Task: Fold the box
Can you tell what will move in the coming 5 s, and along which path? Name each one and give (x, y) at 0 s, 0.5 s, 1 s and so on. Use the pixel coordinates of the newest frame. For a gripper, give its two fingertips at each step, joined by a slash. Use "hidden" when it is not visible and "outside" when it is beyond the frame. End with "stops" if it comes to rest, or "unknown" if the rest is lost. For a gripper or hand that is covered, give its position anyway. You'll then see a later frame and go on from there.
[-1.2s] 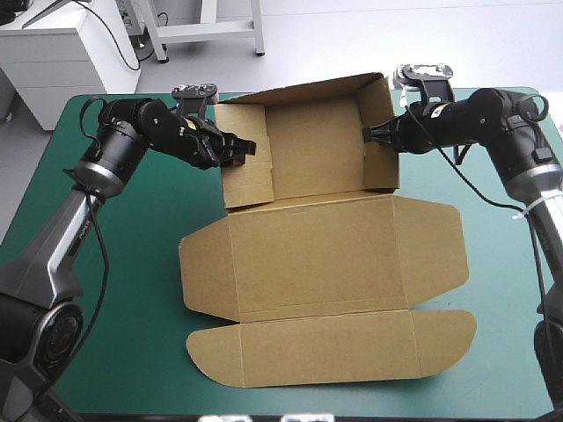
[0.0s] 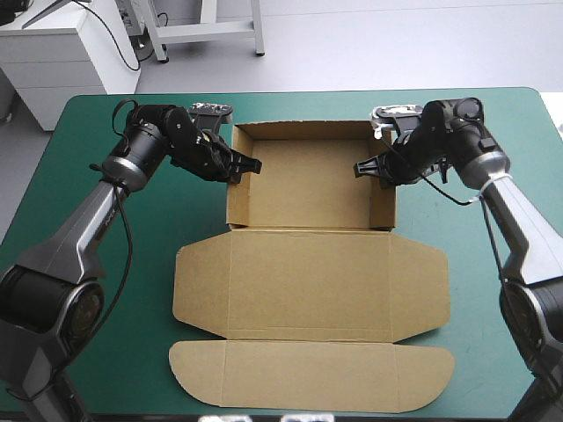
brown cardboard box: (311, 273) (310, 271) (308, 269) (308, 268) (308, 269) (308, 269) (308, 269) (308, 269) (312, 270) (339, 266) (395, 250)
left gripper: (239, 182)/(230, 180) (244, 185)/(234, 183) (248, 189)/(237, 185) (248, 181)/(235, 179) (244, 166)/(230, 165) (182, 200)/(170, 182) (142, 278)/(133, 249) (145, 329)/(132, 305) (148, 339)/(135, 318) (150, 335)/(139, 314) (150, 331)/(141, 310)
right gripper: (381, 186)/(390, 186) (375, 187)/(384, 186) (370, 188)/(379, 187) (363, 185)/(373, 183) (354, 179)/(367, 176) (366, 159)/(377, 157) (358, 172)/(371, 169) (356, 186)/(373, 183) (363, 184)/(373, 182) (388, 174)/(396, 172) (454, 166)/(459, 165)

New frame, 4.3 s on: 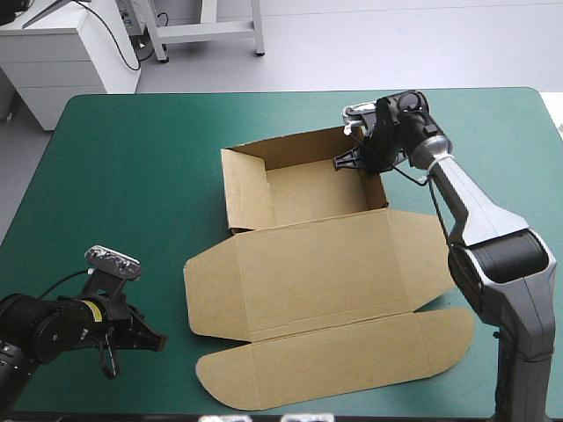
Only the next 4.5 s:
brown cardboard box: (320, 271) (376, 255) (432, 240) (487, 225) stops
left gripper: (150, 336)/(139, 315) (150, 332)/(140, 311) (151, 328)/(141, 308) (151, 324)/(143, 304) (153, 325)/(145, 304) (154, 321)/(147, 299) (156, 317)/(149, 294) (157, 313)/(150, 288) (155, 315)/(148, 290) (150, 338)/(143, 309)
right gripper: (366, 177)/(375, 175) (432, 168)/(438, 168) (498, 160)/(501, 160) (561, 152)/(561, 153) (560, 156)/(561, 160) (556, 122)/(561, 126) (494, 159)/(515, 162) (459, 212)/(474, 204) (460, 280)/(464, 257) (451, 352)/(457, 322)

